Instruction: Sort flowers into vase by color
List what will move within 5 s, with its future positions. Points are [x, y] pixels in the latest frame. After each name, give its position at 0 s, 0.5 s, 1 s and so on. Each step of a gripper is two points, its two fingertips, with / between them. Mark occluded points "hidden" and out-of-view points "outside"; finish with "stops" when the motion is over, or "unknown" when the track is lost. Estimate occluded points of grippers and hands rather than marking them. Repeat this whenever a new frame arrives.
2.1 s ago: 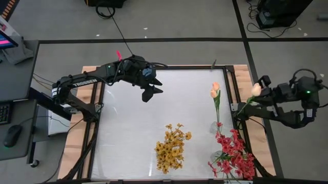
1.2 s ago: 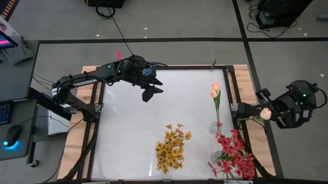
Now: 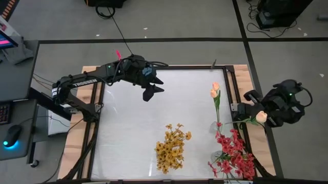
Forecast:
peach tulip with green stem: [249, 120] [244, 121] [240, 122] [236, 123] [233, 122] [232, 120] [231, 119] [229, 118] [228, 117] [226, 116] [224, 115]
robot's right gripper: [252, 121]/[252, 121] [248, 122]/[247, 122] [243, 124]/[243, 123] [240, 124]/[240, 123] [237, 122]/[237, 122] [236, 122]/[235, 121] [236, 121]/[234, 119] [234, 121]/[232, 119] [230, 117]/[228, 115] [227, 114]/[226, 113] [227, 115]/[225, 113]

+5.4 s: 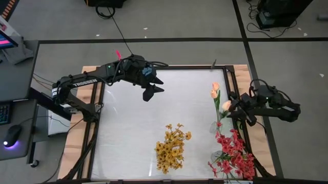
robot's right gripper: [227, 117]/[224, 114] [227, 119]/[224, 115] [232, 120]/[227, 115] [235, 118]/[230, 112] [239, 110]/[236, 103] [243, 107]/[240, 100] [252, 110]/[247, 103] [247, 108]/[242, 101] [247, 101]/[243, 93] [244, 96]/[241, 88] [243, 95]/[240, 86]

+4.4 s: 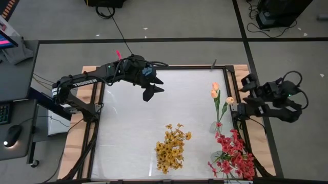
robot's left gripper: [163, 84]/[164, 91] [163, 84]/[164, 91] [163, 84]/[164, 91] [163, 84]/[164, 91] [163, 84]/[164, 90] [163, 84]/[164, 91] [155, 87]/[156, 93] [134, 83]/[134, 90] [128, 83]/[127, 91] [124, 92]/[123, 99] [120, 94]/[119, 102]
robot's right gripper: [243, 98]/[239, 90] [242, 95]/[239, 87] [259, 88]/[257, 81] [255, 89]/[251, 82] stops

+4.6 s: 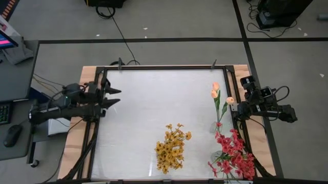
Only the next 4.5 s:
robot's left gripper: [123, 92]/[121, 100] [122, 95]/[121, 103] [126, 99]/[125, 106] [129, 102]/[128, 108] stops

